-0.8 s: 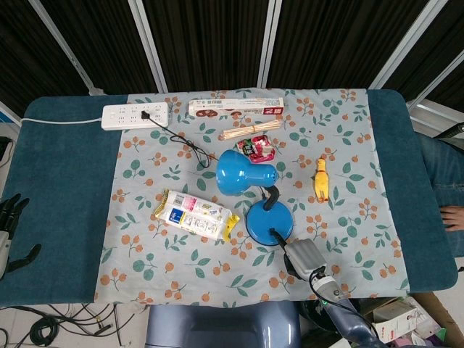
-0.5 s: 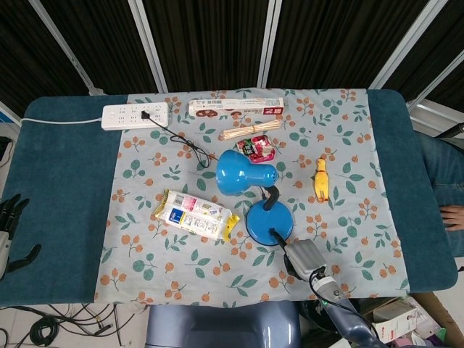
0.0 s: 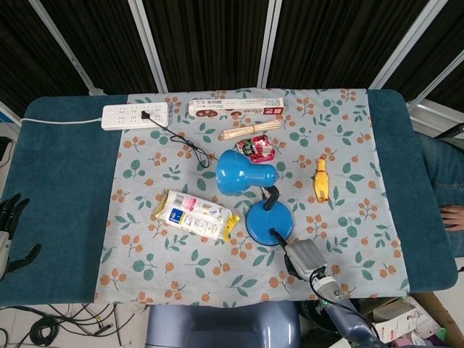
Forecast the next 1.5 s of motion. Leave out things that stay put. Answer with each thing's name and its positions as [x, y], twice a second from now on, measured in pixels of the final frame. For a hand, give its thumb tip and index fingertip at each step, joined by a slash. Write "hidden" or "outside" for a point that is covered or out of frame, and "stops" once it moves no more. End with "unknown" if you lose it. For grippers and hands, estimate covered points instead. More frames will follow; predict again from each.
right robot hand: [286, 256]/[271, 231] [286, 256]/[272, 231] [286, 256]/[272, 231] [290, 249]/[277, 222]

